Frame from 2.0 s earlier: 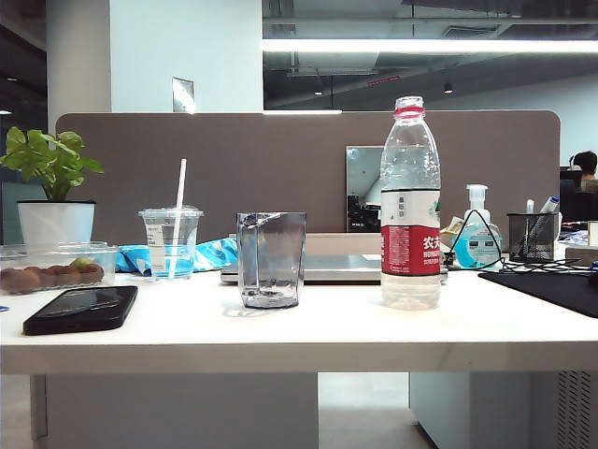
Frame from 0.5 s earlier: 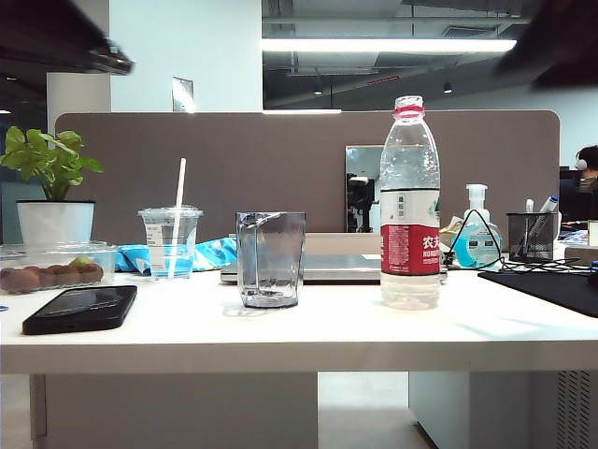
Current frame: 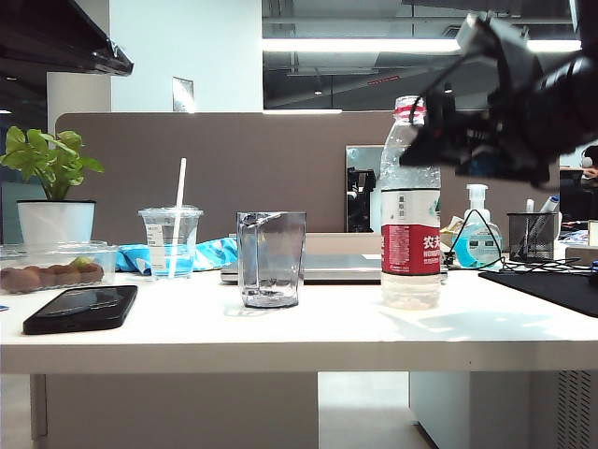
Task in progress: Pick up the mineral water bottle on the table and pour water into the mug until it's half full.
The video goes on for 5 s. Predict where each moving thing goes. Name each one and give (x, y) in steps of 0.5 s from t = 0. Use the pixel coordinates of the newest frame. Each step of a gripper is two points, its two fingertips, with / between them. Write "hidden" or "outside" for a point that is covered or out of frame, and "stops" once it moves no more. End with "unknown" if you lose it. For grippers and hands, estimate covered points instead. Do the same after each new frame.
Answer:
clear water bottle with red label: (410, 207) (410, 207) (412, 207) (411, 200) (409, 165) (380, 153) (392, 176) (387, 158) (386, 150) stops
robot's left gripper: (134, 68)/(134, 68) (129, 85)/(129, 85) (128, 89)/(128, 89) (128, 89)/(128, 89) (128, 89)/(128, 89) (123, 85)/(123, 85) (116, 85)/(116, 85) stops
robot's right gripper: (412, 167)/(468, 173) (397, 223)/(453, 226) (379, 223)/(431, 228) (386, 220)/(417, 217) (393, 196)/(418, 179) (384, 209)/(395, 181) (399, 214)/(398, 182) (395, 193)/(392, 160) (397, 182)/(391, 149) stops

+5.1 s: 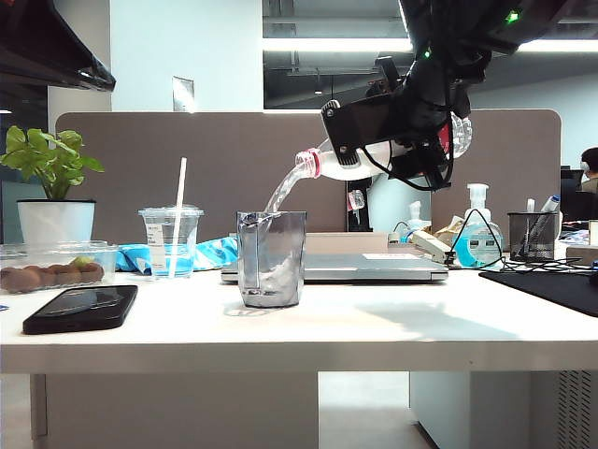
clear water bottle with red label: (387, 149) (387, 147) (385, 146) (371, 144) (381, 179) (375, 207) stops
robot's left gripper: (116, 86)/(116, 86) (115, 90)/(115, 90) (115, 90)/(115, 90) (115, 90)/(115, 90) (115, 91)/(115, 91) (111, 103)/(111, 103) (111, 97)/(111, 97) outside outside outside outside
robot's right gripper: (400, 179)/(387, 148) (400, 178)/(387, 146) (400, 174)/(386, 143) (378, 181)/(379, 149) (366, 213)/(400, 199) (352, 224)/(389, 226) (348, 226)/(400, 229) (419, 160)/(434, 161) (502, 127)/(503, 128) stops

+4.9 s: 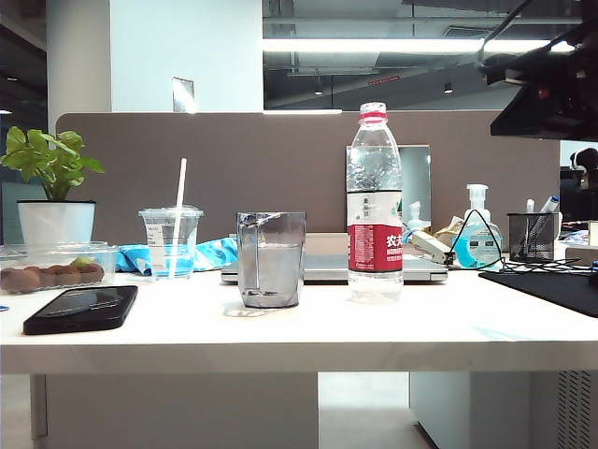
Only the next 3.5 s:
robot's right gripper: (501, 132)/(503, 132) (502, 132)/(503, 132) (501, 132)/(503, 132) outside outside outside outside outside

